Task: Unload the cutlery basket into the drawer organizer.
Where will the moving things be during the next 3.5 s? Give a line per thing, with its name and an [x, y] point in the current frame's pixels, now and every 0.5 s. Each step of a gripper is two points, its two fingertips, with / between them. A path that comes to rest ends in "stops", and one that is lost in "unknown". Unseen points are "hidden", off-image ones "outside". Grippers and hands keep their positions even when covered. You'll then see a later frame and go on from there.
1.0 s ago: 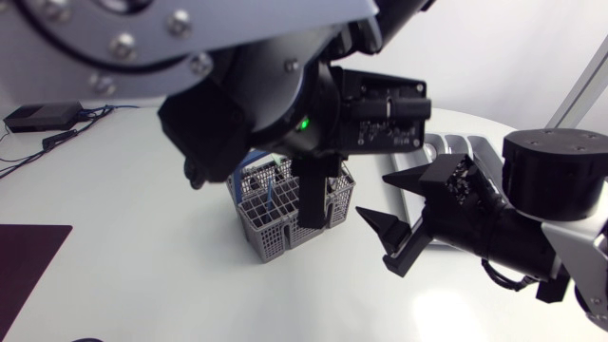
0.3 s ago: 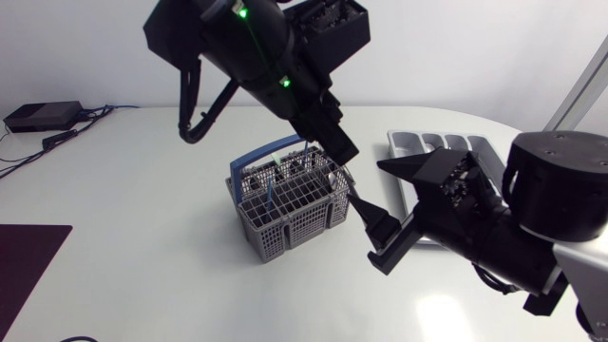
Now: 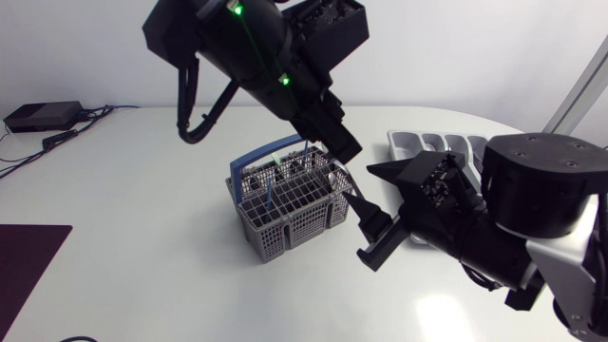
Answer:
silver metal fork: [338, 160] [340, 161] [337, 161] [379, 165] [421, 169] [455, 161] [472, 152] [472, 151]
robot's left gripper: [331, 140]/[336, 147] [334, 143]/[340, 150] [331, 142]/[337, 149] [320, 130]/[343, 155] [280, 74]/[316, 111] [260, 95]/[279, 148] [254, 121]/[264, 178] [249, 124]/[259, 182]
robot's right gripper: [341, 196]/[368, 169] [342, 183]/[353, 173] [345, 181]/[348, 178] [346, 187]/[347, 186] [407, 180]/[408, 179] [454, 158]/[455, 158] [467, 148]/[468, 148] [466, 151]/[467, 151]

